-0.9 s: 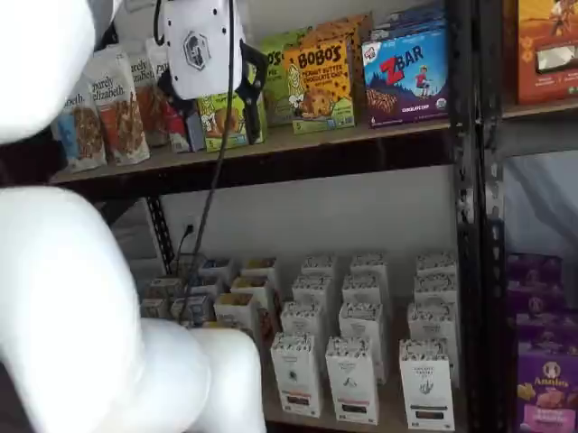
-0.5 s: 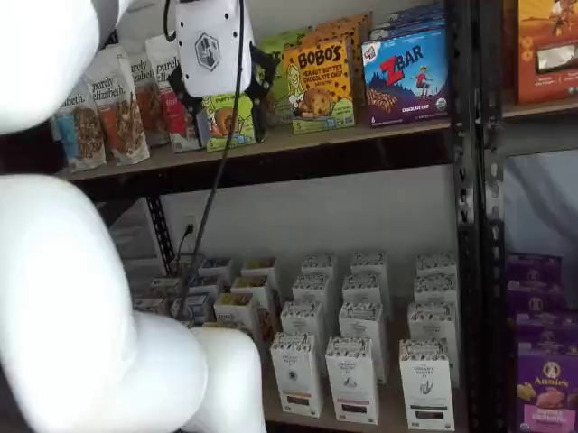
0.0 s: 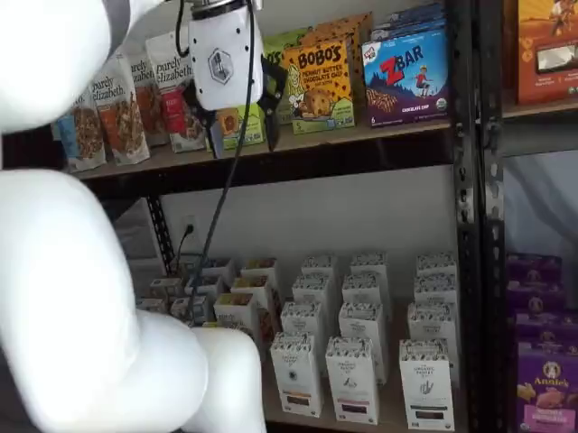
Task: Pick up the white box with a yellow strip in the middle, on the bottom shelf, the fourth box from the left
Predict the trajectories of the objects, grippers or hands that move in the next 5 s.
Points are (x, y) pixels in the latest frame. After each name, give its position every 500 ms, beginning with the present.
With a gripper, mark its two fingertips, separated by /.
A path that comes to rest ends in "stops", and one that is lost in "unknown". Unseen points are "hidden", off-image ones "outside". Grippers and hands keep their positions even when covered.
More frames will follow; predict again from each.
gripper: (222, 145)/(272, 139) (229, 176)/(277, 171) (227, 215)/(273, 212) (216, 238)/(259, 236) (213, 256)/(254, 253) (218, 278)/(257, 277) (229, 300)/(266, 300) (245, 318)/(281, 318) (259, 333)/(293, 334) (270, 342)/(303, 342) (277, 344)/(308, 345)

